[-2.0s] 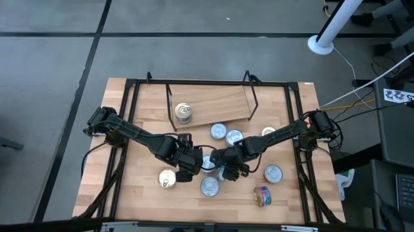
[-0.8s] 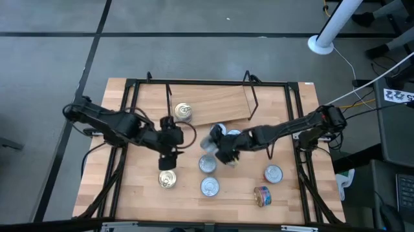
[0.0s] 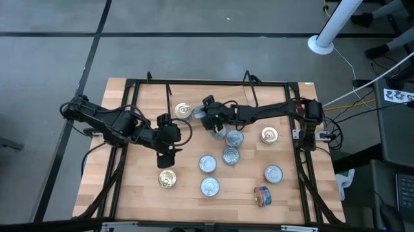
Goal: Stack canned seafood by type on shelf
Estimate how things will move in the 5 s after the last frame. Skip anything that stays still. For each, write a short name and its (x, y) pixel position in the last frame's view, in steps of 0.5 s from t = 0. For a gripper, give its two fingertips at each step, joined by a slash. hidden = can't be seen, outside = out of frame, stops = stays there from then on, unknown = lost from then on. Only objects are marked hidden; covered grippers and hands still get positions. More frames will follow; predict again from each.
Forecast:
robot's left gripper: (181, 136)/(182, 150) (182, 136)/(183, 150) (181, 136)/(183, 150) (181, 136)/(183, 150) (181, 136)/(183, 150) (180, 138)/(183, 151) (179, 148)/(182, 161) (178, 167)/(181, 180) (175, 179)/(179, 192) (171, 179)/(178, 190) (168, 178)/(175, 188)
robot's right gripper: (203, 115)/(201, 110) (203, 117)/(201, 111) (203, 115)/(201, 109) (203, 114)/(202, 107) (204, 115)/(202, 105) (203, 122)/(200, 113) (204, 123)/(200, 114) (204, 131)/(200, 121) (203, 151)/(197, 142) (203, 157)/(197, 149) (203, 158)/(197, 149)

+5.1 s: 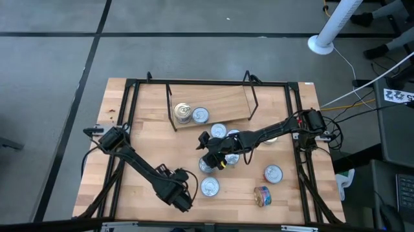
gold-lidded can: hidden hidden (172, 173) (179, 169) (184, 168) hidden hidden hidden hidden hidden hidden
robot's left gripper: (168, 178)/(175, 188) (170, 180)/(173, 185) (175, 178)/(175, 179) (181, 176)/(181, 176) (187, 176)/(187, 176) (189, 170)/(189, 170) (192, 168)/(192, 168) stops
robot's right gripper: (203, 158)/(197, 149) (203, 158)/(197, 149) (203, 158)/(197, 149) (203, 160)/(197, 151) (204, 162)/(197, 154) (204, 163)/(197, 154) (205, 167)/(198, 159) stops

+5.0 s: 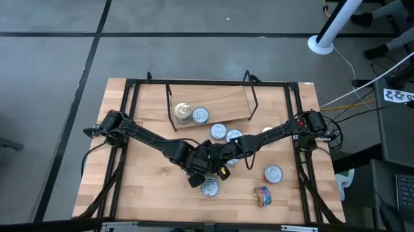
gold-lidded can: hidden (193, 170) (192, 169) (191, 169) (187, 168) (185, 169) (184, 169) (185, 168) (185, 166) hidden hidden
robot's left gripper: (194, 166)/(194, 166) (195, 167)/(195, 167) (195, 166)/(195, 166) (193, 163)/(193, 163) (189, 160)/(190, 161) (185, 162)/(189, 172) (183, 162)/(187, 174) (182, 162)/(186, 173) (185, 162)/(187, 170) (191, 141)/(193, 149) (187, 104)/(188, 112)
robot's right gripper: (206, 170)/(200, 160) (205, 169)/(200, 158) (207, 165)/(202, 155) (210, 159)/(206, 149) (211, 157)/(207, 146) (211, 157)/(207, 147) (213, 157)/(208, 147) (216, 154)/(212, 144) (221, 152)/(217, 142) (229, 147)/(225, 135) (233, 144)/(230, 132)

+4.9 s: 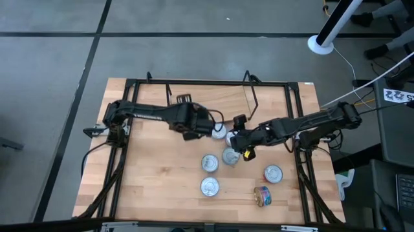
robot's left gripper: (189, 108)/(190, 116) (181, 100)/(182, 108) (182, 102)/(183, 110) (181, 102)/(183, 113) (182, 107)/(183, 118) (184, 108)/(185, 119) (198, 124)/(199, 135) (220, 140)/(220, 152) (223, 143)/(223, 155) stops
robot's right gripper: (233, 144)/(230, 132) (234, 144)/(231, 132) (234, 144)/(231, 132) (234, 144)/(231, 132) (234, 144)/(231, 132) (234, 146)/(231, 134) (238, 154)/(234, 142) (244, 155)/(241, 144) (243, 147)/(240, 137) (243, 148)/(240, 137) (244, 148)/(242, 141)

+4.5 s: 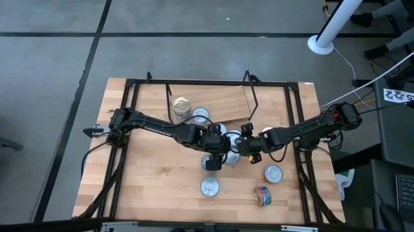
silver-lidded can: (234, 138) (234, 138) (234, 138) (236, 137) (237, 137) (234, 135) (228, 127) (223, 116) (220, 114) stops
robot's left gripper: (223, 143)/(223, 155) (223, 143)/(223, 155) (223, 143)/(223, 155) (214, 138)/(214, 151) (196, 126)/(198, 139) stops
robot's right gripper: (243, 148)/(240, 137) (244, 148)/(242, 141) (243, 147)/(242, 143) (242, 145)/(242, 144) (241, 145)/(241, 145) (237, 143)/(237, 143) (232, 134)/(232, 134) (227, 121)/(227, 121) (223, 120)/(223, 120) (221, 118)/(221, 117) (223, 115)/(222, 111)

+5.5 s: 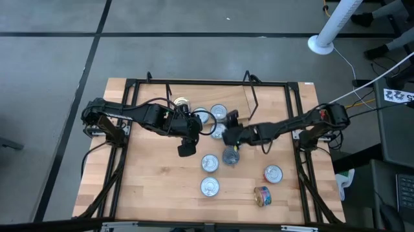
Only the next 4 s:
robot's left gripper: (195, 125)/(197, 138) (200, 126)/(202, 139) (209, 131)/(210, 143) (213, 130)/(211, 141) (218, 135)/(216, 142) (222, 136)/(220, 142) (221, 138)/(220, 142) (219, 139)/(219, 139) (218, 140)/(218, 140)
robot's right gripper: (225, 125)/(224, 121) (238, 139)/(236, 136) (246, 139)/(244, 135) (252, 142)/(251, 138) (254, 146)/(253, 142) stops

